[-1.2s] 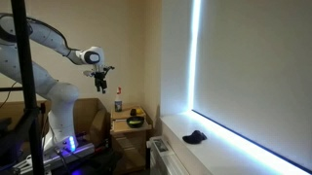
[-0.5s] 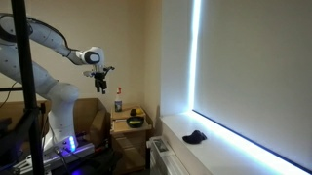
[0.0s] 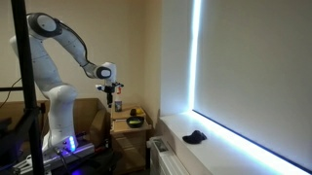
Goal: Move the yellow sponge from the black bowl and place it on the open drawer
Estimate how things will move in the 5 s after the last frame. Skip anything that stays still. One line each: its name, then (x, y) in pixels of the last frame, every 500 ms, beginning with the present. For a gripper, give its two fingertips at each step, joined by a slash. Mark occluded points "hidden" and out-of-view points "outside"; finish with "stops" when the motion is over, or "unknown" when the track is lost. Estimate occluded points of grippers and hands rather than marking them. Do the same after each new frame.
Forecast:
gripper: (111, 107)/(109, 105) (109, 114)/(111, 110) (121, 114)/(124, 110) (127, 112)/(130, 108) (125, 116)/(128, 111) (133, 122)/(135, 118) (134, 123)/(136, 118) (135, 125)/(137, 120) (135, 126)/(137, 123) (137, 124)/(137, 123) (137, 121)/(138, 120)

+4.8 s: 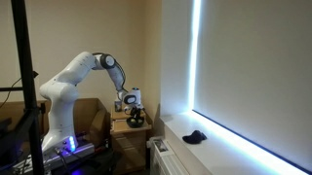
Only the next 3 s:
yellow sponge: (136, 121) (132, 115) (119, 111) (112, 113) (116, 117) (118, 118) (117, 122)
gripper: (138, 123)/(138, 122) (134, 116)/(134, 116) (121, 114)/(122, 113) (112, 116)/(112, 115) (117, 119)/(117, 118) (120, 119)/(120, 118) (119, 123)/(119, 120)

